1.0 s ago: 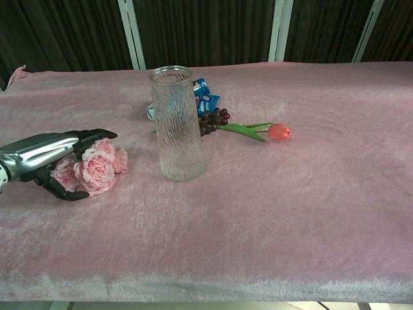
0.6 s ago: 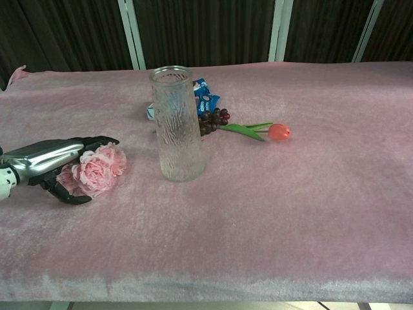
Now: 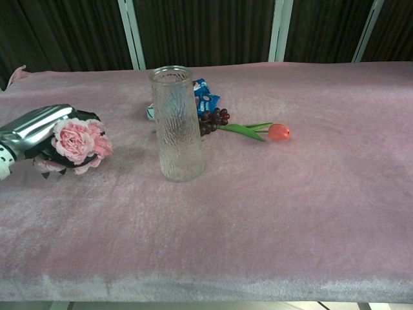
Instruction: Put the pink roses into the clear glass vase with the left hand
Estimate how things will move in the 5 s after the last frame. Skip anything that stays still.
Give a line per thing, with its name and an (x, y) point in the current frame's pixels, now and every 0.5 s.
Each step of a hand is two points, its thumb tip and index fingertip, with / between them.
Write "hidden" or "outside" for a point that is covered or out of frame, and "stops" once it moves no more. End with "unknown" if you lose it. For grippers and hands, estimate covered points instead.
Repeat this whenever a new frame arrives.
pink rose bouquet: (74, 147) (32, 48) (106, 12) (132, 19) (98, 21) (123, 40) (150, 45) (166, 46) (174, 45) stops
left robot hand: (96, 156)/(103, 132) (52, 27)/(57, 8) outside outside outside outside outside (196, 21)/(197, 8) (193, 6)/(187, 1) (90, 41)/(68, 0) outside

